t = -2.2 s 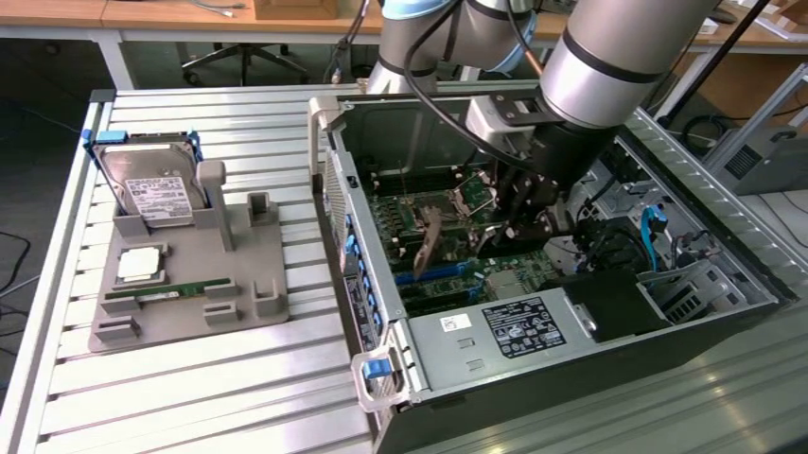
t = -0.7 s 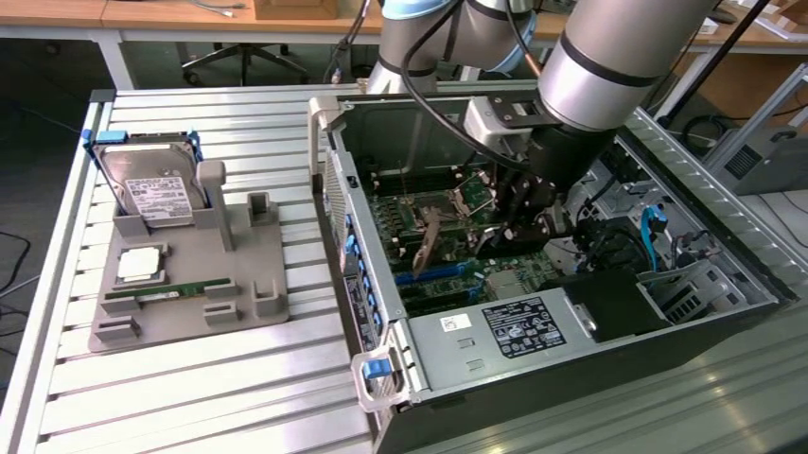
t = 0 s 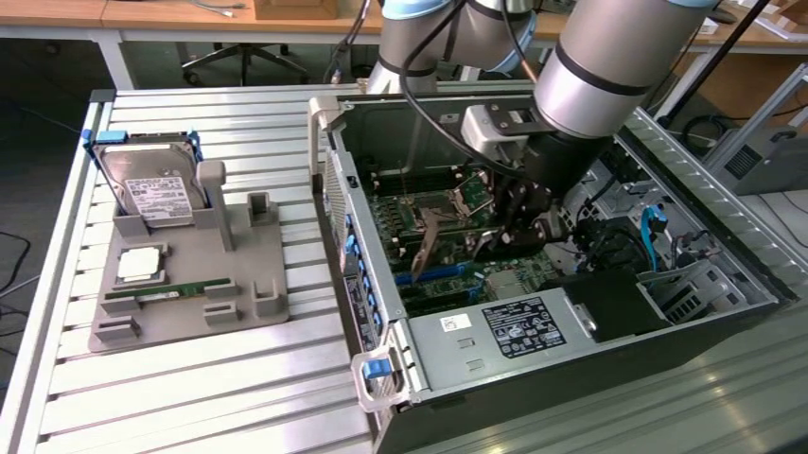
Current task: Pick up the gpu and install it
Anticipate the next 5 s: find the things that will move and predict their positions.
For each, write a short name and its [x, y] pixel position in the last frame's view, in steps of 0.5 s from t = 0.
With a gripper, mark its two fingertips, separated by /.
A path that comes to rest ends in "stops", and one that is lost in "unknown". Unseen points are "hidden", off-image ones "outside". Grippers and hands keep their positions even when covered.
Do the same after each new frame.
graphics card with metal bracket: [481, 247] [480, 248] [479, 248] [477, 246] [473, 244] [467, 239] [461, 238] [456, 241] [451, 244] [448, 247] [444, 249]
gripper: [493, 231]/[498, 243] [491, 233]/[496, 245] [489, 232]/[494, 244] [485, 230]/[490, 242] [485, 231]/[490, 243] [480, 222]/[485, 233] [471, 220]/[476, 231] [465, 225]/[470, 236] [460, 228]/[464, 240] [453, 230]/[458, 241] [447, 232]/[452, 243]

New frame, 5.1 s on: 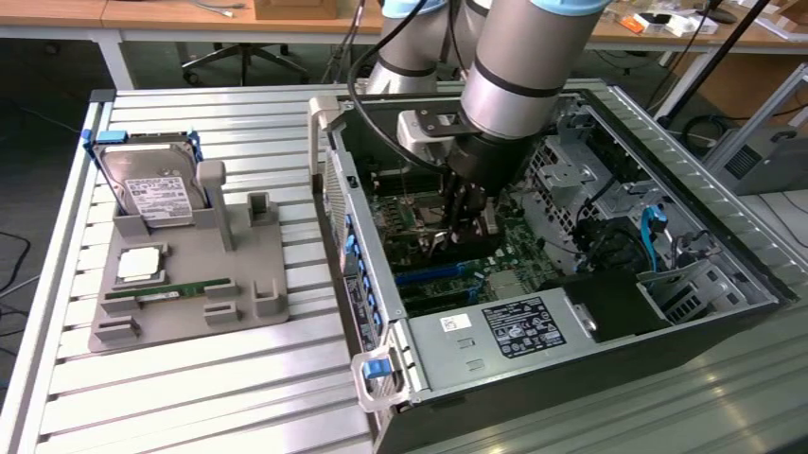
graphics card with metal bracket: [443, 250] [441, 251] [440, 253] [438, 255] [437, 257] [436, 260] stops
gripper: [446, 232]/[450, 244] [444, 234]/[448, 246] [441, 236]/[445, 248] [440, 238]/[444, 249] [440, 239]/[444, 251] [439, 242]/[443, 253] stops

